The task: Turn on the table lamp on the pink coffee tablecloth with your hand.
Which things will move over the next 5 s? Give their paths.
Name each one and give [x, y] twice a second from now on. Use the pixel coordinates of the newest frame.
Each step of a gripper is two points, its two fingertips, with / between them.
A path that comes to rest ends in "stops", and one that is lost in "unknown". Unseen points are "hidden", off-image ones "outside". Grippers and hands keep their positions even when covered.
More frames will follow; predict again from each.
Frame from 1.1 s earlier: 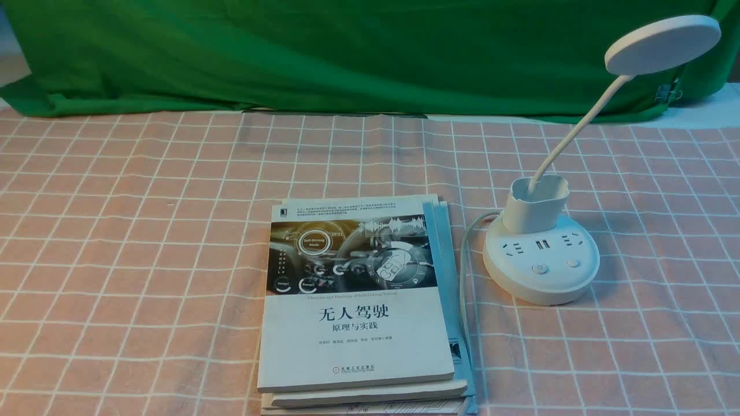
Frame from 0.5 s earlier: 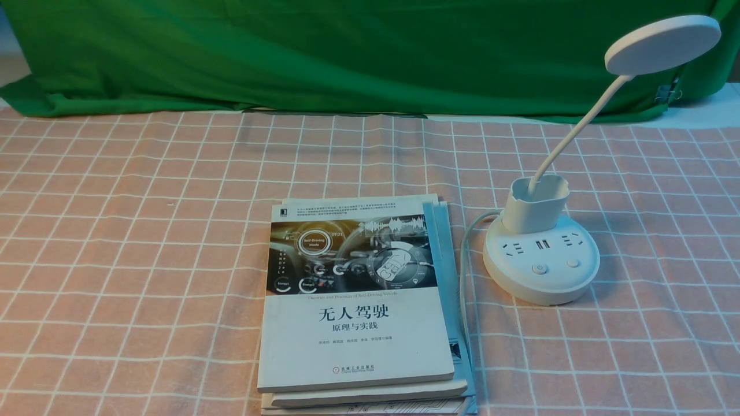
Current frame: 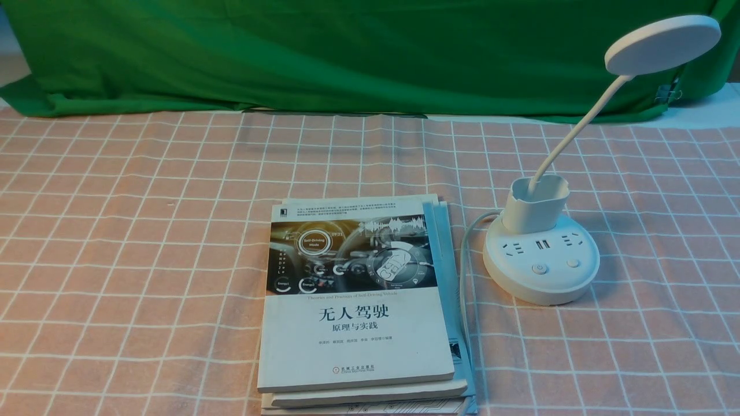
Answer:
robot's right gripper: outside outside outside outside outside outside [642, 279]/[645, 278] [585, 258]/[587, 257] [576, 253]/[578, 252] stops

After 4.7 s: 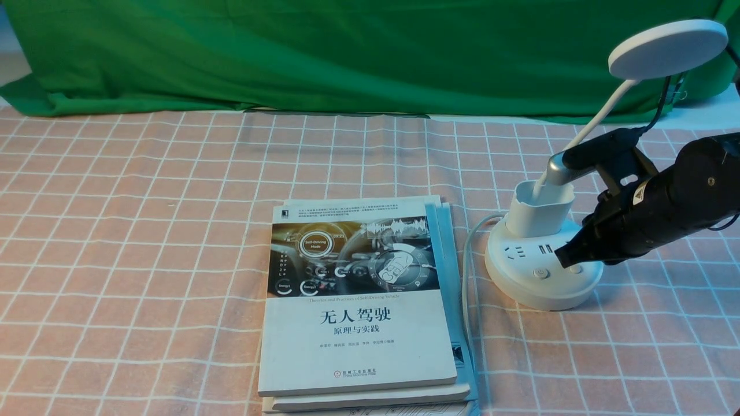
robot's right gripper: [580, 246]/[582, 246] [578, 255]/[580, 254] [572, 264]/[574, 263] [593, 241]/[595, 240] [723, 240]/[728, 239] outside outside outside stops

